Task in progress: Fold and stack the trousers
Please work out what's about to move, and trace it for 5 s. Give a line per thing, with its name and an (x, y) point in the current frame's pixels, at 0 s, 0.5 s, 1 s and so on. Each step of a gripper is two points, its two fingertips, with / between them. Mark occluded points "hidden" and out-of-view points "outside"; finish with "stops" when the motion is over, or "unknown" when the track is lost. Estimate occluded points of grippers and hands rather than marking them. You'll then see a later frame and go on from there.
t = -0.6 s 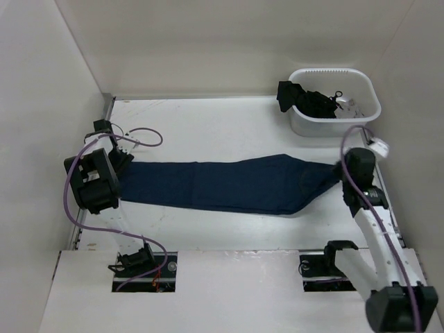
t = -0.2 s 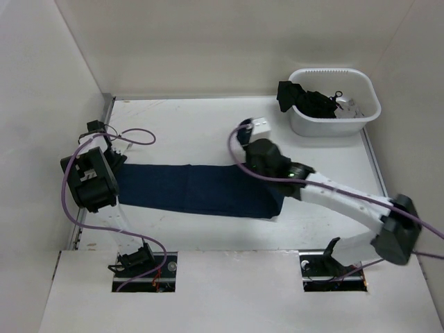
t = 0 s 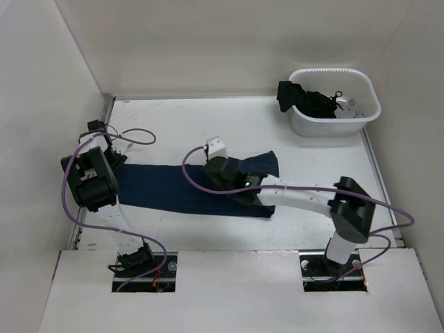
robot's left gripper: (102, 175)/(111, 180) (102, 174)/(112, 180) (102, 174)/(111, 180) (117, 141)/(128, 150) (196, 170)/(201, 179) (196, 186)/(202, 193) stops
robot's right gripper: (215, 169)/(215, 169) (214, 159)/(214, 159) (187, 207)/(201, 194) (243, 172)/(262, 174) (252, 153)/(269, 158) (260, 157)/(260, 157) (260, 143)/(276, 150) (256, 165)/(256, 165) (272, 165)/(272, 165) (259, 156)/(259, 156) (268, 149)/(268, 149)

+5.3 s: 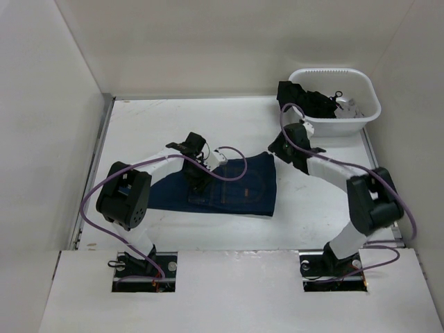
dark blue denim trousers: (203, 186) (201, 186) (208, 185) (241, 176) (243, 168) (229, 168) (223, 167) (225, 168) (237, 172) stops
robot's left gripper: (196, 184)/(202, 192) (194, 183)/(200, 191) (175, 165)/(183, 171) (162, 168)/(171, 172) (181, 172)/(189, 177) (168, 167)/(177, 169) (161, 149)/(171, 151) (180, 169)/(189, 173) (181, 182)/(189, 186) (160, 165)/(170, 165) (105, 133)/(118, 129)
robot's right gripper: (269, 147)/(278, 152) (260, 181)/(275, 189) (270, 183)/(270, 183) (318, 150)/(318, 150) (239, 137)/(239, 137) (195, 143)/(208, 142) (241, 153)/(258, 159) (260, 185)/(264, 188) (270, 170)/(284, 182) (283, 166)/(301, 175) (316, 181)/(338, 193)

